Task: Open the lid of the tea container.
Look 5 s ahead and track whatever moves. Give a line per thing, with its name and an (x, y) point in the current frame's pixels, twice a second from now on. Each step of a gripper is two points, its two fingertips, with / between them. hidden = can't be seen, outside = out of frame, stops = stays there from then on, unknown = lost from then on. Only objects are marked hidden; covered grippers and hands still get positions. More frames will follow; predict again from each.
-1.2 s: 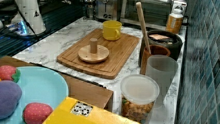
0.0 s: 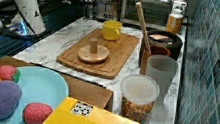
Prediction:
round wooden lid with handle: (93, 52) (93, 52) (93, 52) (93, 52) (93, 52) (93, 52) (93, 52) (93, 52) (94, 53) (98, 48) (103, 41)
black robot gripper: outside outside (82, 24)/(105, 25) (83, 30)/(105, 31) (84, 40)/(105, 40) (86, 48)/(105, 48) (86, 49)/(105, 50) (87, 51)/(105, 51) (89, 52)/(101, 52) (93, 48)/(102, 48) (99, 41)/(108, 40)

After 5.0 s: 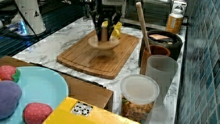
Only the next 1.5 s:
round wooden lid with handle: (103, 41) (111, 15) (115, 0) hidden

